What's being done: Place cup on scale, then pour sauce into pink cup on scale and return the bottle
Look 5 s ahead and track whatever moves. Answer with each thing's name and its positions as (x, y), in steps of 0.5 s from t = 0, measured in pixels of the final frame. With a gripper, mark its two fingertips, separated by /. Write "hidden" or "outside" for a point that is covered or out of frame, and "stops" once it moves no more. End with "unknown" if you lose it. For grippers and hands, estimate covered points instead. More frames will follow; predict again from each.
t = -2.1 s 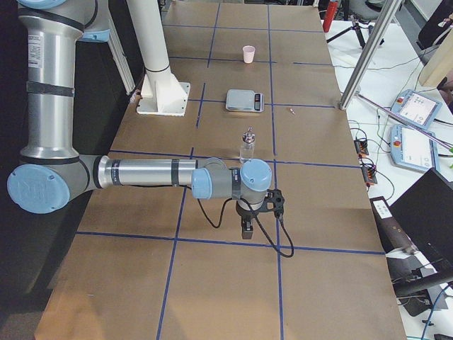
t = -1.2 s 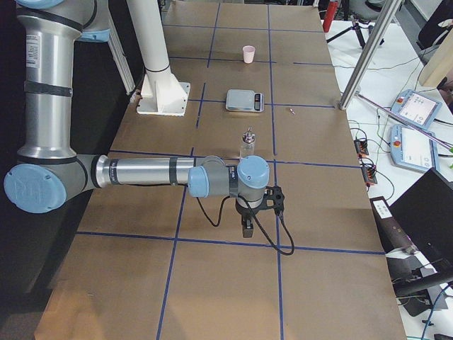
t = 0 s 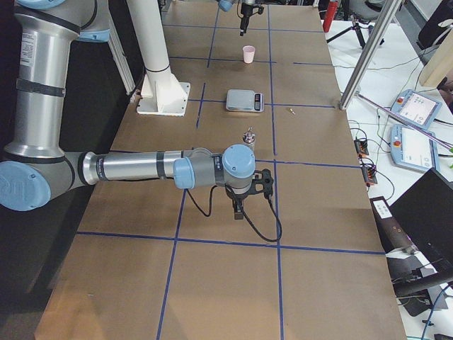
pink cup: (248, 55) (248, 55) (248, 55) (248, 55) (248, 55) (248, 55) (249, 63) (250, 74) (245, 84) (241, 91) (242, 92)
robot's left gripper: (243, 36)/(240, 39) (244, 42)/(242, 45) (246, 47)/(246, 51) (247, 49)/(246, 54) (246, 51)/(246, 56) (246, 55)/(246, 56) (252, 54)/(252, 54) (248, 76)/(248, 76) (242, 89)/(242, 89) (240, 91)/(240, 91) (239, 86)/(239, 90)
robot's right gripper: (236, 190)/(238, 214) (237, 183)/(240, 207) (237, 180)/(241, 204) (236, 181)/(241, 205) (236, 182)/(240, 205) (236, 181)/(240, 205) (236, 180)/(241, 203) (237, 177)/(242, 201) stops

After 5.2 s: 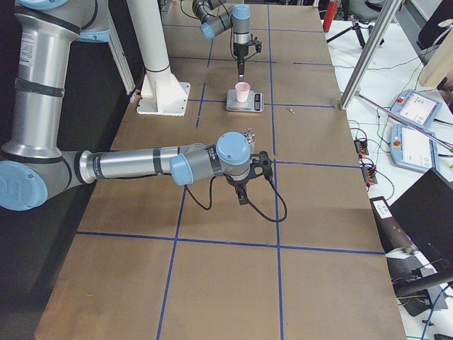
robot's left gripper: (239, 80)/(240, 85) (247, 71)/(248, 75) (260, 61)/(260, 65) (270, 49)/(269, 54) (272, 44)/(271, 49) (273, 39)/(271, 45) (273, 38)/(271, 44) (275, 36)/(273, 41) (276, 33)/(274, 38) stops
robot's right gripper: (238, 176)/(243, 199) (242, 169)/(247, 189) (232, 151)/(235, 168) (224, 139)/(225, 155) (234, 137)/(235, 152) (241, 137)/(242, 152) (245, 139)/(246, 154) (249, 141)/(249, 155) stops

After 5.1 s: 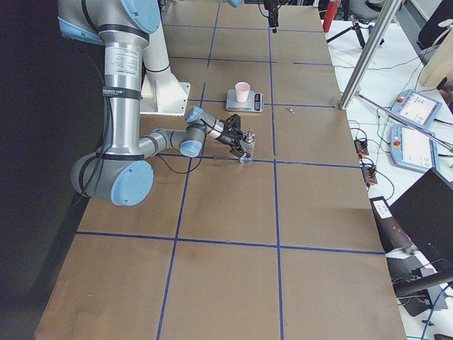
clear glass sauce bottle with metal spout: (247, 147) (248, 142) (248, 135) (246, 123) (244, 111) (243, 104) stops
robot's right gripper: (249, 144)/(249, 157) (251, 142)/(252, 152) (253, 131)/(254, 140) (255, 118)/(256, 125) (249, 111)/(251, 113) (243, 106)/(247, 104) (243, 104)/(247, 100) (243, 105)/(248, 99) stops

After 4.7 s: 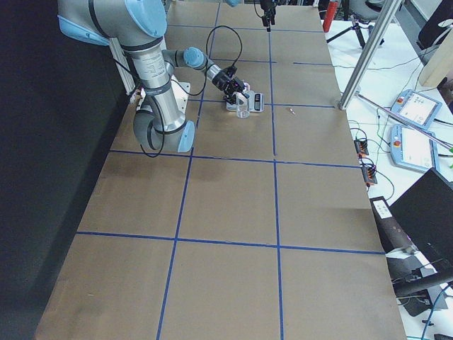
clear glass sauce bottle with metal spout: (243, 102) (243, 101) (243, 99) (244, 98) (244, 98) (246, 98) (246, 100) (245, 105) (244, 111) (245, 119) (249, 130)
robot's right gripper: (243, 107)/(248, 99) (244, 105)/(250, 96) (244, 103)/(250, 94) (244, 103)/(250, 93) (245, 103)/(251, 93) (248, 101)/(254, 92) (247, 102)/(252, 95) (244, 101)/(249, 98) (244, 107)/(248, 107) (247, 121)/(249, 125) (253, 127)/(254, 135)

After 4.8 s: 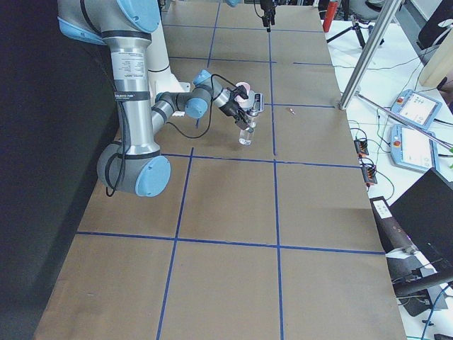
clear glass sauce bottle with metal spout: (248, 127) (250, 136) (250, 139) (250, 140) (249, 142) stops
robot's right gripper: (251, 125)/(252, 132) (254, 135)/(254, 143) (254, 138)/(254, 148) (253, 138)/(254, 147) (252, 139)/(252, 148) (251, 140)/(252, 149) (249, 139)/(249, 151) (242, 139)/(243, 152) (235, 141)/(236, 154) (230, 142)/(231, 155) (221, 146)/(223, 159)

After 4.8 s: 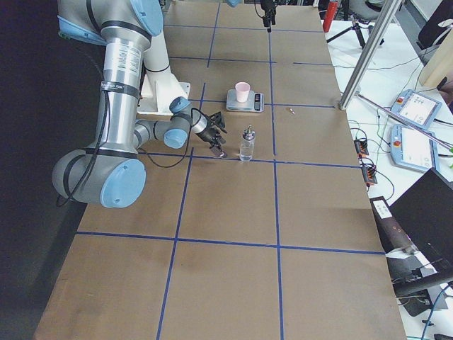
robot's left gripper: (272, 29)/(269, 36) (272, 29)/(268, 36) (269, 32)/(265, 38) (268, 22)/(262, 28) (263, 5)/(260, 10) (260, 4)/(258, 9) (260, 2)/(258, 7) (259, 2)/(258, 7) outside/(259, 3) stops
robot's right gripper: (225, 144)/(226, 157) (219, 152)/(220, 166) (224, 164)/(226, 181) (250, 191)/(254, 211) (267, 214)/(272, 237) (265, 222)/(268, 247) (265, 220)/(269, 244) (265, 216)/(268, 240) (267, 212)/(269, 237) (268, 210)/(270, 234) (269, 208)/(272, 232)

